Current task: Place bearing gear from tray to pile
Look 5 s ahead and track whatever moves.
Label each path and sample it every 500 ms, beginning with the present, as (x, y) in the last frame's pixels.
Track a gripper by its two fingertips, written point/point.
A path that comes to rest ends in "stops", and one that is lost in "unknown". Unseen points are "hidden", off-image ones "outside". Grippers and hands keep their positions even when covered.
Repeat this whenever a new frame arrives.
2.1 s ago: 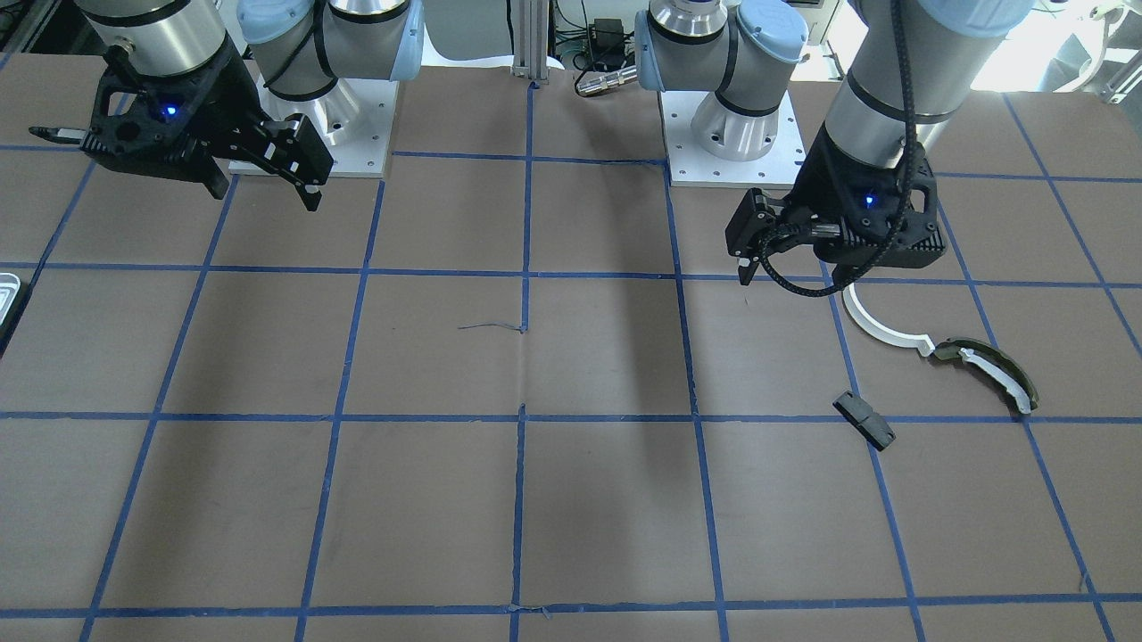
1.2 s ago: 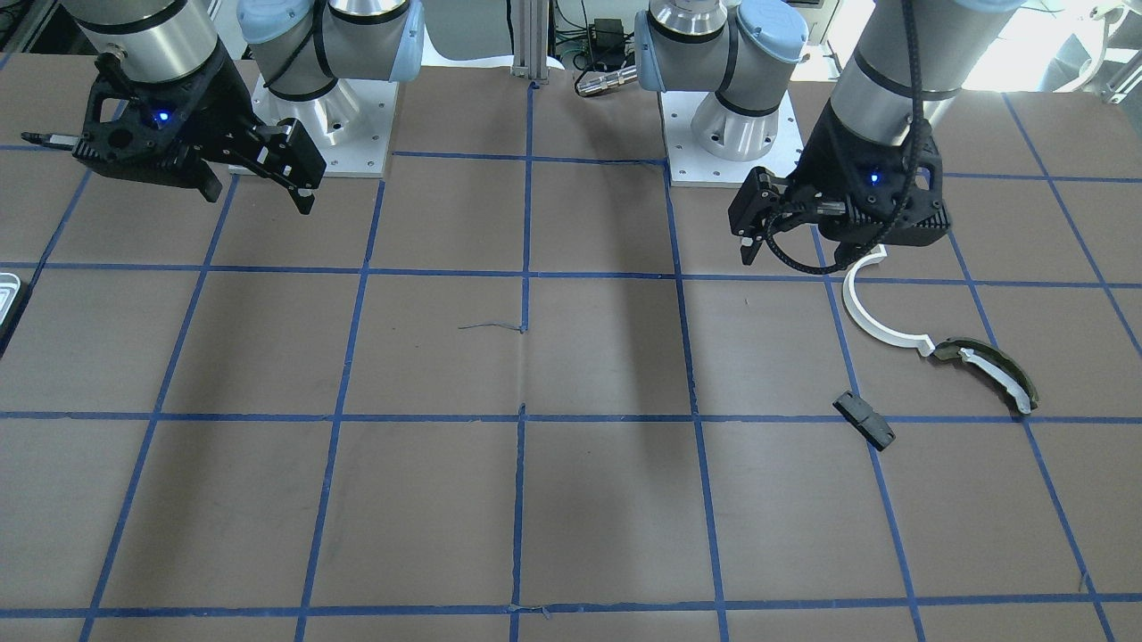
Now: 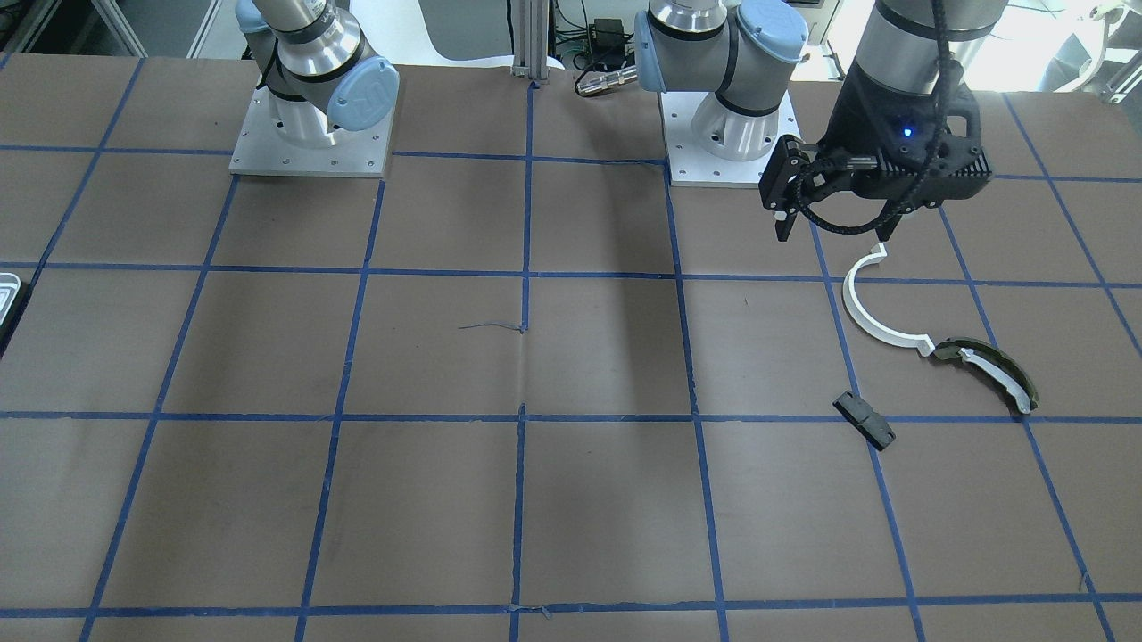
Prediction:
robot's left gripper: (875, 236)/(784, 237) (883, 240)/(791, 241) (901, 243)/(808, 246) (904, 246)/(811, 249) (908, 246)/(814, 249) (914, 249)/(819, 252) (916, 248)/(821, 251) stops
robot's right gripper: outside outside outside outside outside outside outside (60, 420)/(42, 415) (334, 412)/(317, 407) (487, 371)/(471, 367) (543, 354)/(527, 351)

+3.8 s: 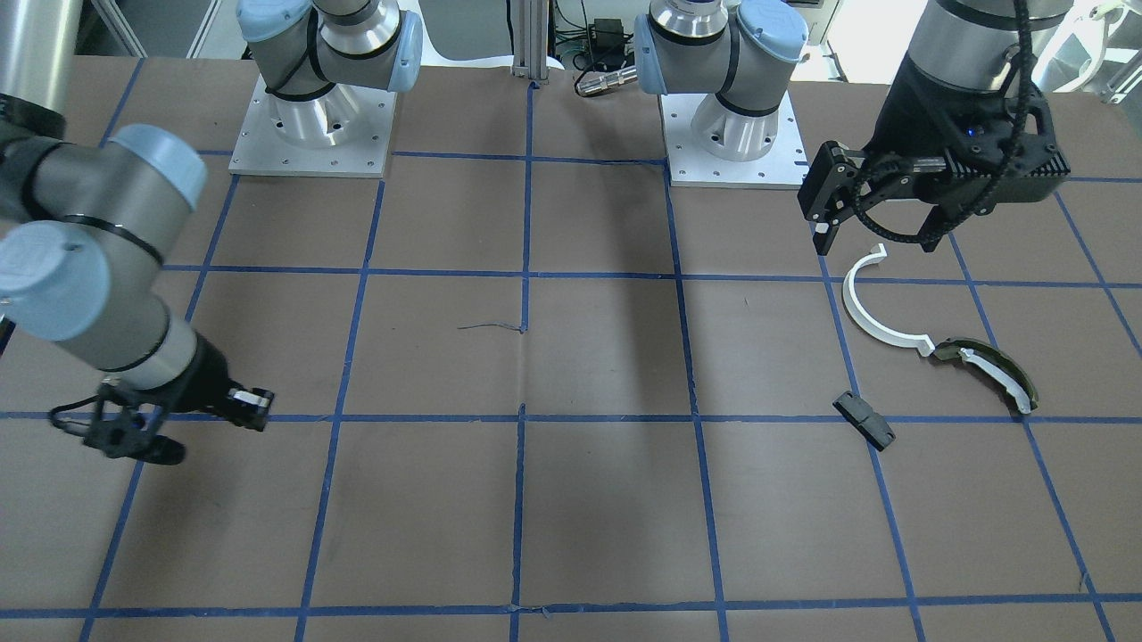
robot's left gripper: (917, 247)/(821, 250) (919, 245)/(823, 248) (923, 244)/(826, 247) (924, 244)/(827, 247) (907, 242)/(813, 244) (845, 228)/(761, 227) (721, 253)/(646, 259) (618, 301)/(554, 307) (578, 335)/(519, 338) (566, 348)/(513, 349) (558, 355)/(523, 356)
robot's right gripper: (263, 424)/(245, 420) (455, 381)/(438, 377) (530, 360)/(515, 357) (551, 351)/(532, 347) (551, 381)/(491, 373) (410, 411)/(341, 411) (225, 412)/(148, 432) (53, 354)/outside outside outside outside

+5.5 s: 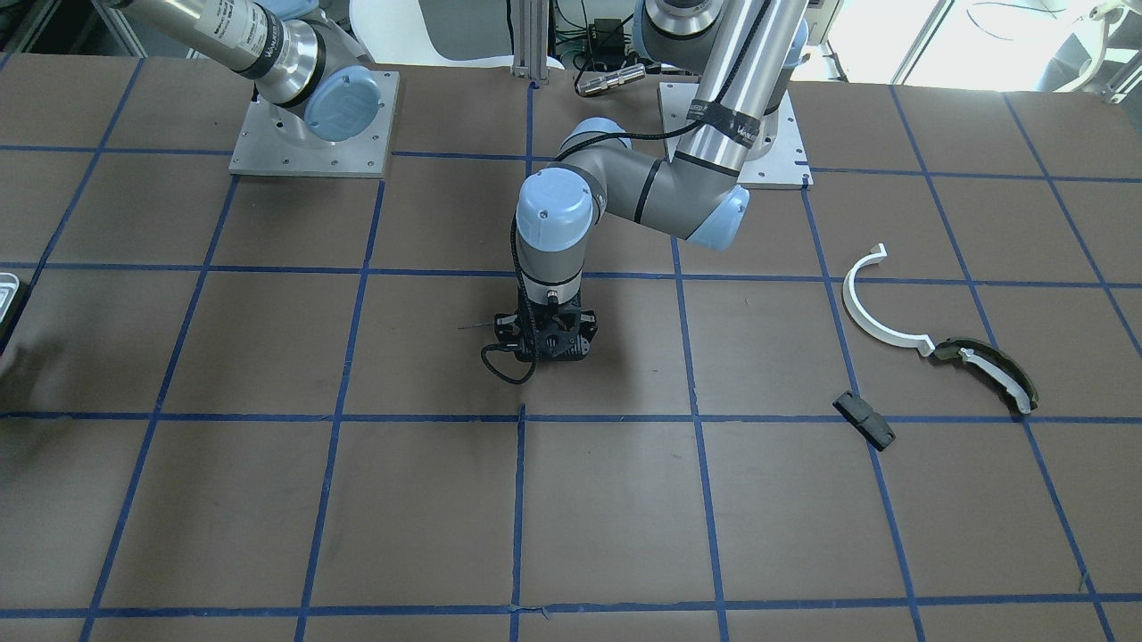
robot's left gripper: (557, 358)/(529, 359) (563, 362)/(544, 363) (615, 374)/(595, 376) (687, 372)/(666, 373) (790, 374)/(769, 373) (891, 370)/(872, 368) (902, 369)/(883, 367) (930, 361)/(872, 357) (907, 346)/(842, 346) (841, 291)/(766, 299) (819, 279)/(734, 282)
robot's right gripper: outside outside outside outside outside (20, 358)/(7, 373) (162, 408)/(148, 422) (335, 434)/(320, 444) (494, 406)/(479, 412) (562, 357)/(547, 362) (575, 365)/(533, 380)

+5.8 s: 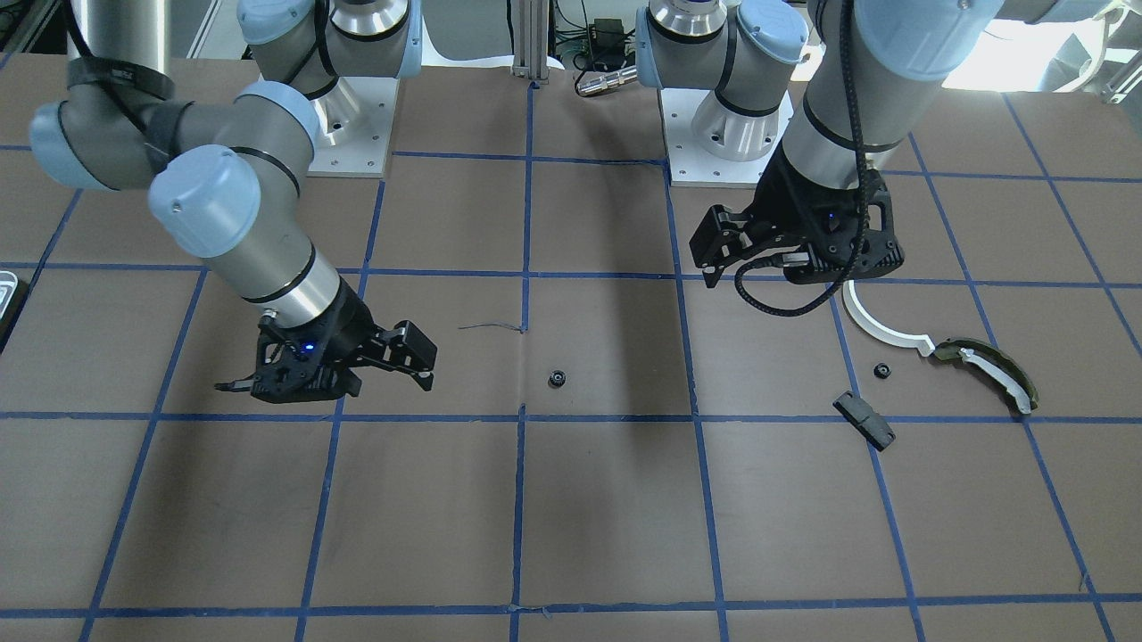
robot's left gripper: (786, 272)/(707, 280) (669, 314)/(599, 327) (612, 359)/(551, 367) (589, 375)/(532, 380) (583, 380)/(529, 384) (574, 380)/(536, 382) (567, 381)/(551, 382) (632, 359)/(614, 359) (809, 334)/(789, 333) (932, 347)/(914, 345) (933, 382)/(916, 380)
robot's right gripper: (430, 386)/(363, 391) (350, 338)/(274, 333) (305, 296)/(224, 285) (296, 272)/(212, 260) (299, 230)/(214, 218) (306, 193)/(222, 182) (305, 193)/(220, 180) (311, 196)/(227, 184) stops

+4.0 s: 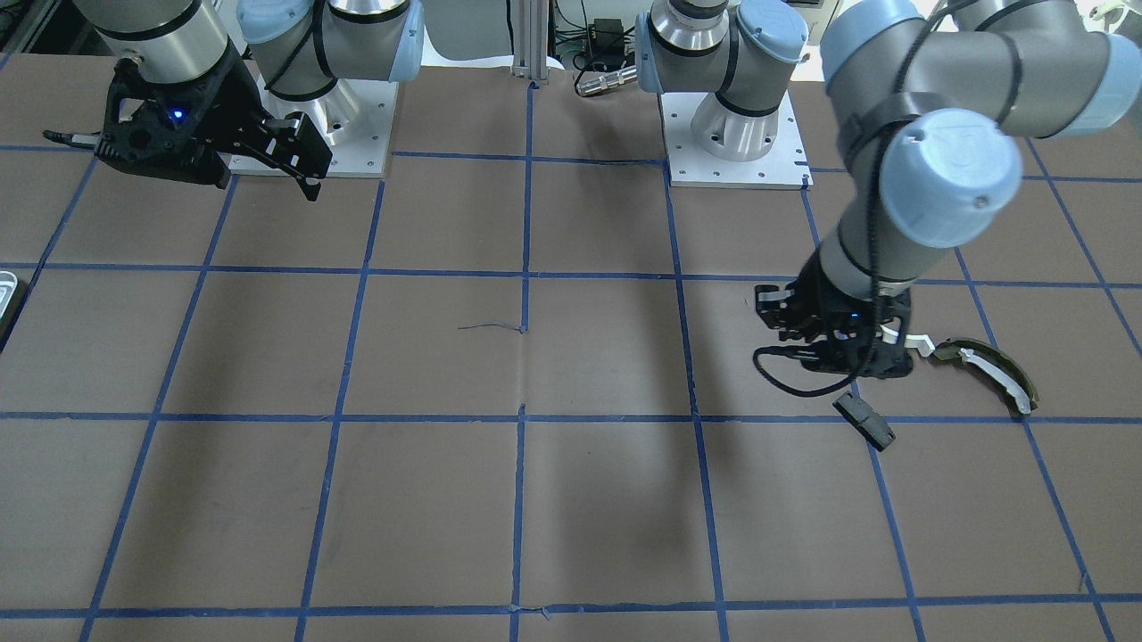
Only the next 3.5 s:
robot's left gripper: (803, 334)/(783, 333) (931, 345)/(913, 343) (933, 382)/(916, 380) (928, 377)/(911, 375) (954, 373)/(899, 366) (964, 343)/(896, 341) (887, 254)/(810, 264) (797, 233)/(719, 241)

